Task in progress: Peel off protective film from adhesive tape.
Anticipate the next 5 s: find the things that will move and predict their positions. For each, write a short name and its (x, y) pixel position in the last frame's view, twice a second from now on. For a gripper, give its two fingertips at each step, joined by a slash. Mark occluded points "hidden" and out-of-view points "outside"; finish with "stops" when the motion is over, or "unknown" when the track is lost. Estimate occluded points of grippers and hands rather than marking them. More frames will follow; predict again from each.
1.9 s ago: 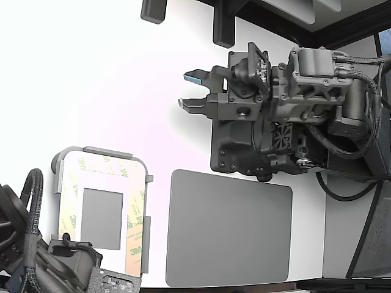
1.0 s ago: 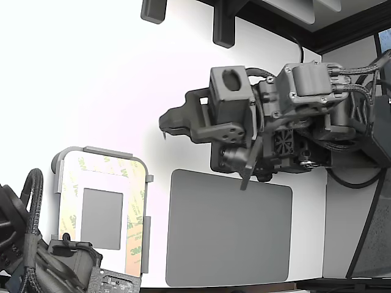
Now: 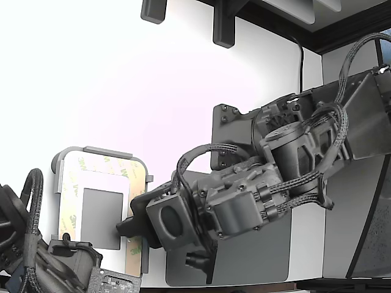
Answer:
right gripper: (117, 228)/(121, 233) (114, 242)/(119, 247) (112, 257)/(117, 260) (112, 261)/(117, 264) (111, 261)/(116, 264) (111, 261)/(115, 264) (111, 262)/(116, 265) (112, 263)/(117, 266) stops

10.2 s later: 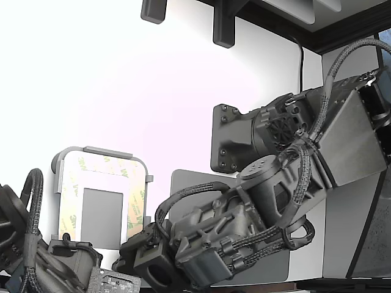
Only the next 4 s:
right gripper: (112, 267)/(117, 270) (115, 268)/(120, 270) (119, 265)/(123, 269) (119, 263)/(123, 267) (116, 261)/(120, 264) (115, 256)/(120, 261) (117, 247)/(122, 255) (130, 214)/(136, 224) (147, 175)/(154, 187)

